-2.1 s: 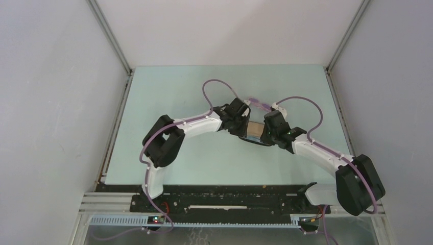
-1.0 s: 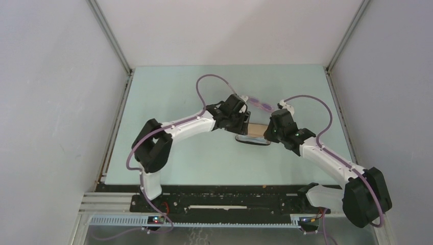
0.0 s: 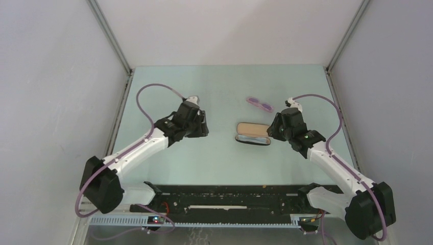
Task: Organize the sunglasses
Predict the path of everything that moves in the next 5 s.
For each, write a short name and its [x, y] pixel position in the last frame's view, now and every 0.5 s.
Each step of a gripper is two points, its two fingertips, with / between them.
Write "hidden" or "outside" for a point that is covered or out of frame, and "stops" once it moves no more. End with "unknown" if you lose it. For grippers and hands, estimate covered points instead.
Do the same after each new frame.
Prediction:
robot's right gripper: [269, 130]/[273, 132] [262, 103]/[268, 105] [253, 91]/[262, 91] [250, 100]/[259, 98] [252, 103]/[260, 100] [254, 106]/[262, 103] stops

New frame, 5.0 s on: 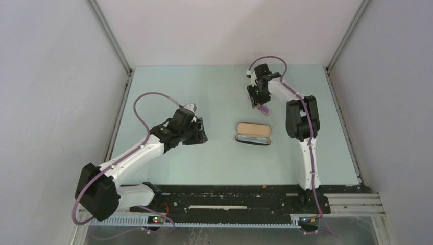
black glasses case with tan lining: [253, 134] [253, 134] [253, 134] [253, 134] [253, 134] [255, 137] [256, 141] [256, 141] [258, 141] [259, 139] [262, 139]
pink sunglasses with purple lenses: [260, 106] [262, 106] [269, 105] [274, 112] [278, 124] [278, 129] [274, 130] [267, 135] [265, 138] stops
light blue cleaning cloth: [253, 139] [253, 139] [253, 139] [253, 139] [254, 140] [257, 142] [261, 142] stops
robot's left gripper: [196, 140]/[207, 139] [197, 140]/[207, 139] [200, 140]/[210, 140] [221, 114]/[231, 114] [234, 111]/[243, 112] [234, 128]/[243, 129] [235, 135]/[244, 136] [236, 135]/[245, 136] [235, 135]/[244, 136] [236, 136]/[245, 136] [240, 141]/[249, 141]
robot's right gripper: [254, 107]/[260, 104] [256, 104]/[263, 103] [263, 101]/[270, 101] [270, 105]/[277, 107] [274, 119]/[281, 122] [274, 124]/[281, 127] [268, 126]/[274, 129] [261, 130]/[268, 133] [261, 134]/[268, 136] [261, 137]/[268, 139] [261, 137]/[268, 139]

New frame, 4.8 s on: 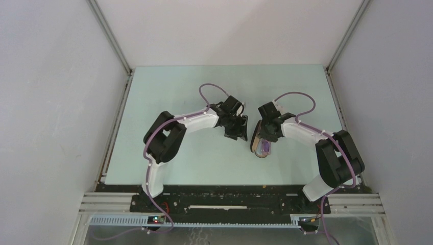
robot's left gripper: [238, 139]/[247, 140] [244, 142]/[253, 143] [244, 143]/[253, 144] [244, 143]/[253, 144] [244, 143]/[253, 144] [245, 142]/[254, 142] [245, 142]/[254, 143] [244, 141]/[253, 142] [246, 138]/[255, 139] [247, 136]/[256, 137] [250, 134]/[259, 135]
robot's right gripper: [261, 137]/[267, 139] [263, 136]/[269, 138] [261, 137]/[268, 139] [261, 138]/[268, 140] [261, 138]/[268, 140] [261, 137]/[268, 139] [260, 138]/[270, 139] [265, 129]/[273, 131] [281, 135]/[282, 135] [275, 137]/[275, 137] [272, 137]/[272, 137]

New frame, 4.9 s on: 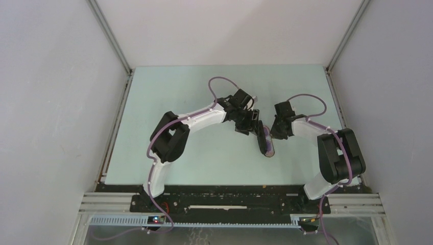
black glasses case with tan lining: [265, 139] [265, 141] [265, 143] [263, 145] [259, 146] [258, 147] [258, 147] [258, 146] stops
pink sunglasses with purple lenses: [268, 140] [267, 141] [266, 143] [264, 143] stops
robot's left gripper: [250, 134]/[259, 135] [251, 137]/[260, 137] [245, 141]/[255, 142] [242, 142]/[252, 142] [239, 143]/[251, 142] [238, 149]/[247, 147] [244, 147]/[249, 145] [245, 148]/[248, 146] [247, 145]/[248, 145] [251, 139]/[252, 139] [255, 135]/[256, 135]
robot's right gripper: [272, 137]/[272, 137] [271, 137]/[271, 137] [270, 137]/[270, 137] [268, 138]/[268, 138] [268, 138]/[268, 138] [271, 137]/[273, 138] [266, 139]/[269, 140] [267, 139]/[268, 140] [267, 140]/[267, 140] [267, 143]/[267, 143] [266, 144]/[266, 144]

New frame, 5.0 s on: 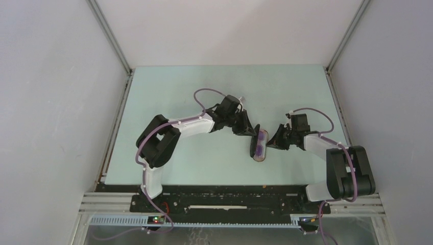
black glasses case with tan lining: [259, 143] [259, 142] [258, 143] [256, 144] [255, 146] [255, 146] [255, 146] [249, 138] [238, 125] [235, 119] [232, 114]
robot's left gripper: [255, 135]/[256, 135] [257, 135]/[258, 135] [260, 141]/[262, 141] [257, 142]/[259, 142] [238, 138]/[255, 139] [244, 138]/[261, 144] [246, 142]/[263, 149] [248, 144]/[259, 149] [230, 125]/[241, 127] [225, 112]/[241, 115] [199, 104]/[219, 106]
robot's right gripper: [266, 145]/[266, 145] [265, 146]/[265, 146] [262, 145]/[262, 145] [263, 142]/[266, 144] [271, 140]/[274, 142] [283, 135]/[288, 140] [283, 136]/[288, 140] [282, 136]/[287, 141] [281, 137]/[286, 141] [279, 134]/[289, 143] [281, 120]/[297, 128]

